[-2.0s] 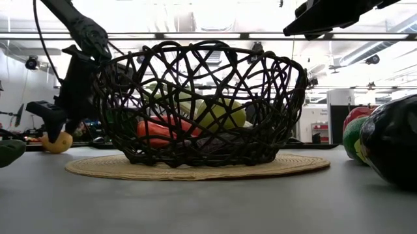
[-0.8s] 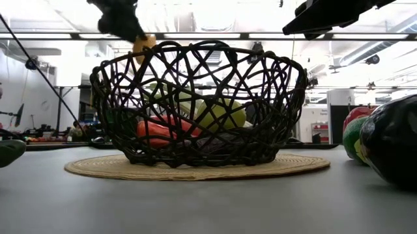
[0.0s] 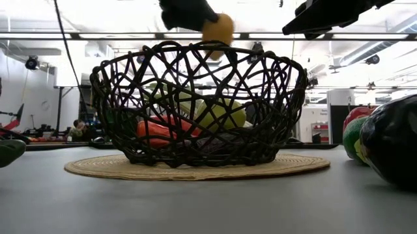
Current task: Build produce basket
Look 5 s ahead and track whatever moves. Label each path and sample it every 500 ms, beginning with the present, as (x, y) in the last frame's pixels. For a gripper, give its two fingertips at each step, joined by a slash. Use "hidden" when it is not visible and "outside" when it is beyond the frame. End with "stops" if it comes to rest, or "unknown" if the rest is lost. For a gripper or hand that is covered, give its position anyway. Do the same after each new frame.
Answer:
yellow-orange fruit: (218, 36) (251, 56) (257, 70) (262, 83) (264, 93) (267, 102) (268, 108) stops
robot's left gripper: (211, 30)/(214, 21) (241, 49)/(249, 39) (254, 61)/(265, 48) (251, 74)/(263, 61) (251, 85)/(264, 74) (250, 87)/(264, 75) (248, 87)/(265, 73) (242, 24)/(250, 9) outside outside outside
robot's right gripper: (286, 29)/(286, 29) (293, 14)/(293, 14) (300, 2)/(300, 2) (300, 1)/(300, 1) (300, 2)/(300, 2) (301, 3)/(301, 3) (301, 3)/(301, 3) (301, 5)/(301, 5) (314, 48)/(314, 48) (344, 49)/(344, 49) (370, 49)/(370, 49)

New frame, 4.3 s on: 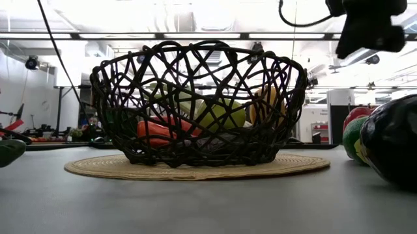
red bell pepper: (364, 131) (364, 131) (364, 131) (364, 131) (364, 131) (364, 131) (363, 132) (360, 127) (326, 83) (279, 25) (261, 1)
robot's right gripper: (339, 56)/(339, 56) (349, 46)/(349, 46) (364, 58)/(365, 58) (352, 68)/(380, 69) (347, 101)/(382, 102) (351, 114)/(387, 115) (349, 125)/(382, 128) (345, 121)/(371, 125) (317, 73)/(331, 81) (279, 13)/(285, 23) outside

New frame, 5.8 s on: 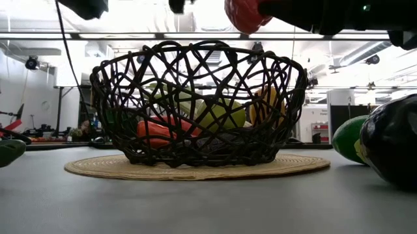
red bell pepper: (249, 10) (249, 11) (250, 13) (246, 16) (227, 30) (209, 44) (198, 58) (192, 72) (187, 86) (170, 102) (147, 118)
light green apple: (221, 118) (221, 118) (221, 118) (221, 118) (221, 118) (221, 118) (221, 118) (221, 118) (221, 118) (216, 119) (207, 120)
robot's left gripper: outside outside outside outside outside (230, 3)/(230, 3) (187, 53)/(187, 52) (193, 54)/(193, 54) (207, 51)/(207, 51) (205, 64)/(203, 61) (207, 57)/(203, 49)
robot's right gripper: (260, 7)/(261, 9) (260, 9)/(261, 9) (260, 9)/(261, 9) (259, 14)/(261, 15) (259, 8)/(261, 17) (259, 20)/(261, 27) (262, 21)/(265, 28) (262, 24)/(265, 30) stops

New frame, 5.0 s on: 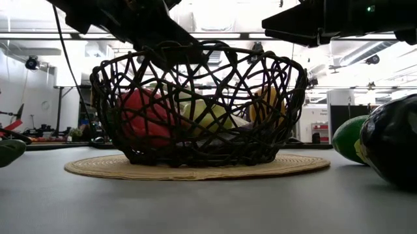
green cucumber: (364, 140) (364, 140) (364, 140) (364, 140) (364, 140) (363, 140) (363, 140) (362, 140) (360, 128) (339, 86) (311, 46)
robot's left gripper: (207, 57)/(203, 49) (203, 18)/(198, 11) outside outside outside outside outside outside outside outside outside
robot's right gripper: (263, 25)/(265, 33) (260, 25)/(262, 36) (295, 41)/(291, 52) (345, 64)/(334, 78) (370, 78)/(363, 90) (376, 113)/(368, 114) (378, 130)/(368, 127) (378, 133)/(370, 130) (385, 129)/(375, 127) (339, 81)/(338, 79) (308, 37)/(314, 36)

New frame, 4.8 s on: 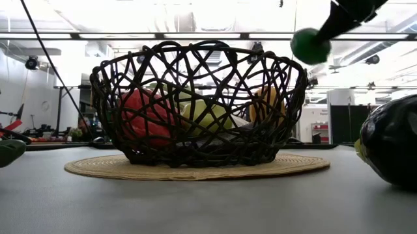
green cucumber: (311, 46) hidden hidden (255, 0) (254, 0) (254, 0) (253, 3) (233, 27) (198, 55) (163, 76) (161, 93)
robot's left gripper: outside outside outside outside outside outside outside (231, 19)/(232, 14) (207, 43)/(203, 40) (176, 67)/(170, 66) (171, 82)/(166, 83)
robot's right gripper: (313, 45)/(318, 44) (296, 18)/(301, 19) outside outside outside outside outside outside outside/(280, 15) (290, 4)/(282, 21) (291, 6)/(283, 23)

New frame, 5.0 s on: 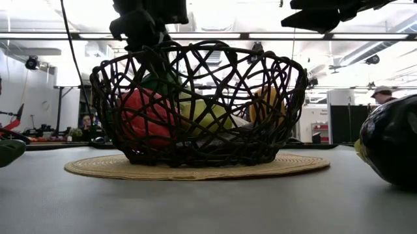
green cucumber: (161, 93) (160, 99) stops
robot's left gripper: (171, 82)/(166, 83) (167, 88)/(163, 89) (166, 89)/(162, 89) (169, 74)/(164, 72) (179, 47)/(179, 42) outside outside outside outside outside outside
robot's right gripper: (291, 6)/(283, 23) (292, 9)/(284, 26) (292, 11)/(284, 28) (292, 11)/(284, 28) (293, 13)/(284, 28) (291, 8)/(282, 20) (290, 1)/(281, 13) (290, 3)/(281, 16) stops

